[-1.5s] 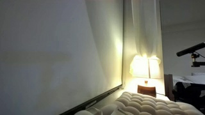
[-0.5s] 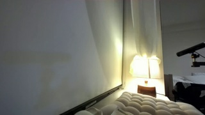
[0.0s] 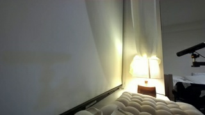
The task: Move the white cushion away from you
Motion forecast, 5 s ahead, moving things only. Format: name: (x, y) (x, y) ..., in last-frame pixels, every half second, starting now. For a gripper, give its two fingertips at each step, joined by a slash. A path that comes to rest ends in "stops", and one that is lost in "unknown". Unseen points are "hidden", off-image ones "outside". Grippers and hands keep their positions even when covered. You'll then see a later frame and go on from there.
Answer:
gripper: outside outside outside outside outside (203, 61)/outside (191, 71)/(193, 71) (182, 79)/(179, 81) (186, 83)/(185, 87) (193, 91)/(194, 97) (182, 101)/(182, 108)

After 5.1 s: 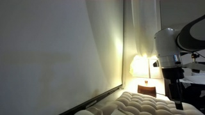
gripper: (180, 102)/(180, 109) (176, 104)/(175, 106) (181, 106)/(181, 107) (177, 109)/(177, 110) (171, 113)/(171, 114) (167, 113)/(167, 114) (157, 104)/(157, 105) (159, 102)/(159, 103) (162, 110)/(162, 110) (159, 112)/(159, 113) (154, 108)/(154, 109)

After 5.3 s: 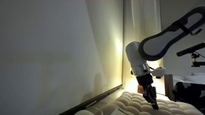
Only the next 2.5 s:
white tufted cushion: (150, 109) (150, 110) (142, 108) (137, 107) (135, 106) (133, 105)
gripper: (156, 109)/(156, 110) outside (151, 113)/(150, 113) (139, 107)/(139, 108) (131, 102)/(130, 102) (133, 94)/(132, 94)

